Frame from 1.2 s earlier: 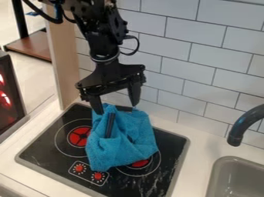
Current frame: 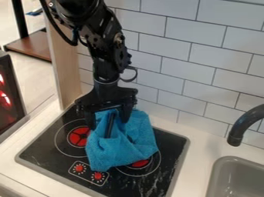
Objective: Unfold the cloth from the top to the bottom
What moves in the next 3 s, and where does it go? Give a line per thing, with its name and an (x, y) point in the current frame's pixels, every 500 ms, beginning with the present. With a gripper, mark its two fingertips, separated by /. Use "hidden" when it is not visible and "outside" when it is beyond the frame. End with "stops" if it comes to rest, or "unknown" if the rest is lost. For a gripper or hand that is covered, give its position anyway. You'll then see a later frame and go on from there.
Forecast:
blue cloth: (120, 139) (121, 139) (122, 140) (122, 144) (121, 150) (120, 154) (120, 155)
black robot gripper: (92, 130)/(125, 122) (109, 131)/(120, 127) (113, 132)/(121, 129) (120, 144)/(129, 142) (129, 181)/(139, 180) outside outside

